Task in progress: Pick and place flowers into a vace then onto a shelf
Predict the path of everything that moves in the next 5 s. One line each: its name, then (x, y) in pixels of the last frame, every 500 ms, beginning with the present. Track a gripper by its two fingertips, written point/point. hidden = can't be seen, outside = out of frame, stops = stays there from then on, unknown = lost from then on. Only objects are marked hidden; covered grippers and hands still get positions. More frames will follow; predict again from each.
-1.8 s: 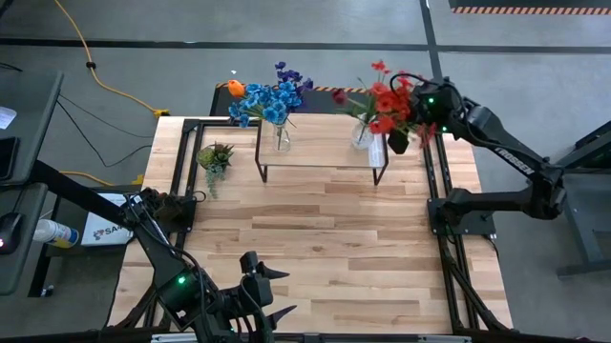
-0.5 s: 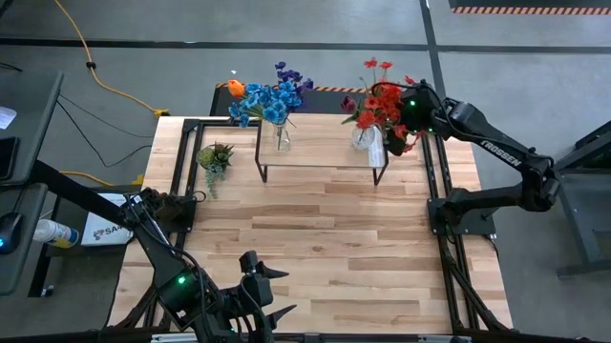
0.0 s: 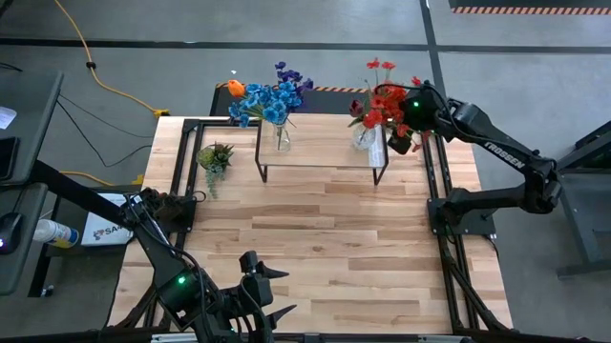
clear glass vase: (365, 135) (361, 129) (361, 127) stops
dark red rose: (359, 116) (356, 107) (355, 104) (355, 103) (354, 101) (356, 101) (360, 106) (369, 122) (366, 122) (357, 112) (354, 96)

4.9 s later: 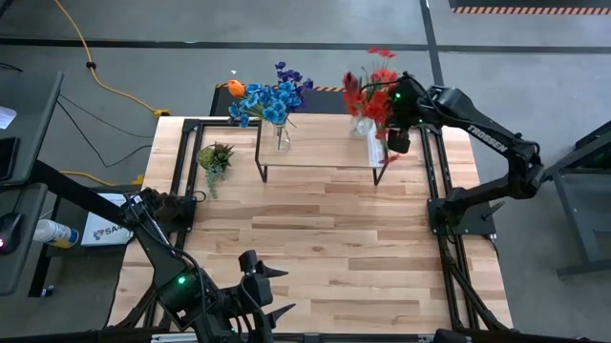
red poppy bouquet: (379, 100) (380, 100) (380, 99) (381, 99) (381, 99) (382, 99) (383, 99) (383, 100) (384, 100) (393, 107) (390, 103)
dark red rose: (354, 96) (354, 96) (354, 96) (353, 96) (353, 97) (353, 98) (354, 100) (354, 101) (355, 103) (372, 121) (365, 118)
robot's left gripper: (287, 272)/(295, 305) (287, 272)/(295, 305) (287, 272)/(295, 305) (287, 272)/(295, 306) (287, 272)/(295, 306) (292, 254)/(303, 286) (304, 240)/(315, 269) (311, 233)/(325, 261) stops
robot's right gripper: (388, 130)/(393, 113) (390, 132)/(395, 115) (394, 134)/(400, 117) (400, 137)/(407, 121) (402, 138)/(410, 123) (402, 140)/(410, 124) (401, 141)/(408, 125) (401, 141)/(408, 125) (404, 141)/(411, 125) (404, 134)/(412, 118) (398, 128)/(406, 112)

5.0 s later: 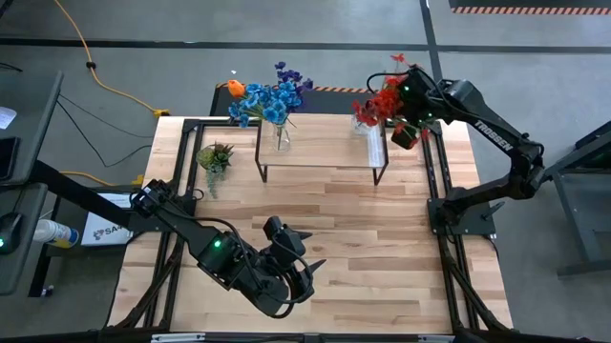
red poppy bouquet: (390, 103) (387, 101) (385, 98) (383, 96) (385, 98) (386, 99) (386, 98) (387, 95) (378, 98) (383, 100) (384, 101)
dark red rose: (365, 118) (362, 116) (358, 114) (355, 112) (364, 116) (369, 120) (368, 119) (360, 114) (355, 105) (363, 115) (366, 118)
robot's left gripper: (311, 233)/(326, 261) (311, 231)/(326, 258) (311, 231)/(326, 258) (311, 231)/(326, 258) (311, 231)/(326, 258) (311, 231)/(326, 258) (310, 229)/(326, 256) (308, 228)/(324, 255) (307, 228)/(322, 255) (304, 220)/(321, 246) (303, 216)/(321, 242)

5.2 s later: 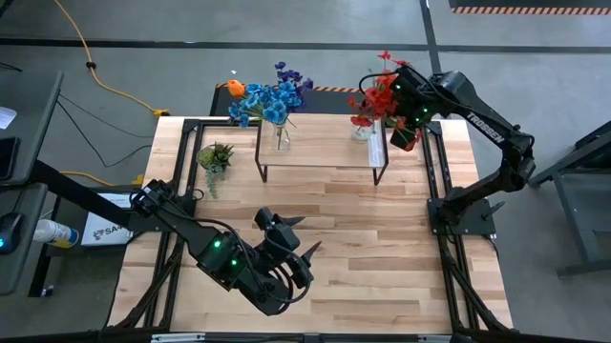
robot's left gripper: (303, 216)/(321, 242) (302, 212)/(321, 238) (302, 212)/(321, 238) (301, 211)/(320, 236) (298, 208)/(317, 233) (298, 207)/(317, 232) (295, 203)/(315, 229) (293, 201)/(313, 226) (292, 198)/(312, 223) stops
robot's right gripper: (398, 132)/(404, 118) (401, 130)/(407, 116) (400, 133)/(406, 119) (396, 135)/(402, 121) (394, 138)/(399, 125) (402, 134)/(409, 122) (404, 130)/(414, 119) (397, 138)/(405, 127) (400, 134)/(410, 123) (407, 126)/(418, 115) (399, 135)/(408, 123)

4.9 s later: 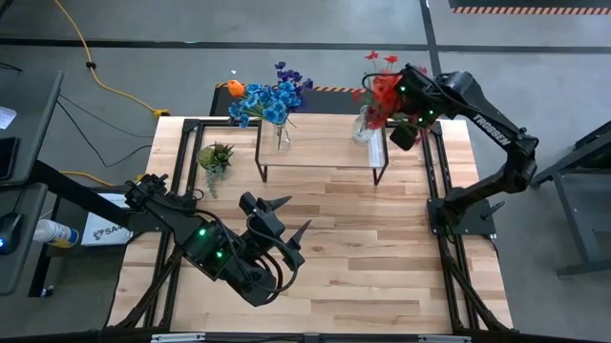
dark red rose: (371, 117) (361, 118) (359, 120) (357, 120) (356, 115) (355, 112) (353, 111) (352, 110) (352, 111) (354, 114) (355, 118)
robot's left gripper: (290, 195)/(311, 220) (293, 204)/(311, 231) (293, 205)/(311, 232) (294, 206)/(311, 233) (293, 205)/(311, 232) (293, 205)/(311, 232) (293, 204)/(311, 231) stops
robot's right gripper: (403, 130)/(413, 118) (403, 132)/(411, 119) (405, 127)/(414, 113) (392, 146)/(397, 132) (389, 144)/(395, 132) (387, 142)/(392, 132) (381, 138)/(387, 128) (382, 138)/(387, 128) (385, 137)/(391, 127) (386, 140)/(392, 129) (389, 145)/(394, 135)

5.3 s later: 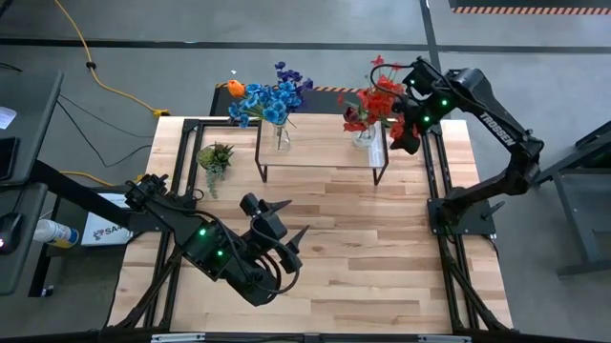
robot's left gripper: (290, 199)/(309, 225) (290, 199)/(309, 225) (290, 200)/(309, 225) (292, 203)/(310, 229) (293, 224)/(307, 251) (266, 239)/(281, 265) (257, 237)/(274, 256) (244, 216)/(257, 232) (230, 194)/(240, 210) (224, 186)/(231, 203) (224, 184)/(228, 200)
robot's right gripper: (390, 148)/(395, 138) (395, 147)/(402, 136) (402, 145)/(410, 134) (422, 148)/(429, 136) (466, 164)/(471, 150) (482, 192)/(482, 178) (466, 212)/(461, 196) (474, 223)/(469, 206) (483, 224)/(476, 204) (447, 216)/(434, 200) (449, 218)/(435, 202)

